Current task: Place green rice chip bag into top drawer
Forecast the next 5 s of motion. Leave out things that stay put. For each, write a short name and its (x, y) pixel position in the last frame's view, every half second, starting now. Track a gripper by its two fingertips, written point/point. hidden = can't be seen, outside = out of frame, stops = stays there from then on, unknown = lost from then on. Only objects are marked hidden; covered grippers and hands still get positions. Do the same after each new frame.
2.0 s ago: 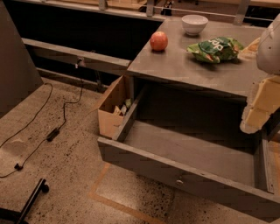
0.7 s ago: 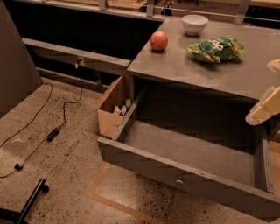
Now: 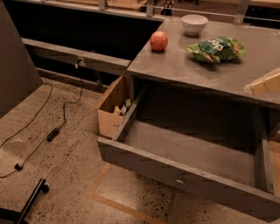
green rice chip bag: (216, 50) (216, 50) (216, 50) (216, 50) (216, 50) (216, 50) (216, 50) (215, 49) (211, 47) (211, 47) (213, 49)
robot gripper: (246, 90)/(256, 82) (238, 70)/(242, 67) (231, 60)/(235, 57) (225, 59)/(228, 56) (214, 64)/(217, 61) (204, 65)/(208, 63) (196, 58)/(199, 56) (192, 59)/(200, 56) (192, 56)/(215, 51) (198, 55)/(211, 51) (203, 55)/(213, 52)

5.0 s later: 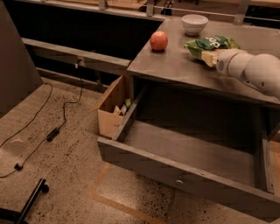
green rice chip bag: (213, 49) (219, 61) (224, 78) (228, 81) (226, 91) (222, 109) (214, 133) (200, 143) (191, 143) (185, 143) (182, 144)
robot gripper: (203, 55)/(213, 52) (211, 68)/(222, 64) (217, 89)/(228, 84) (221, 92)/(233, 86) (222, 105)/(234, 97) (222, 124)/(235, 115) (220, 149)/(232, 137) (206, 156)/(215, 145) (198, 154)/(207, 144) (193, 151)/(201, 141) (190, 151)/(199, 140)

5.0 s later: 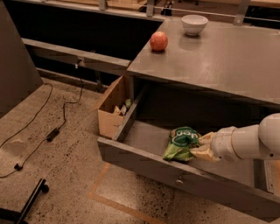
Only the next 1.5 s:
robot gripper: (190, 151)/(199, 140) (187, 160)/(198, 128) (195, 147)/(204, 121) (202, 132)/(207, 122)

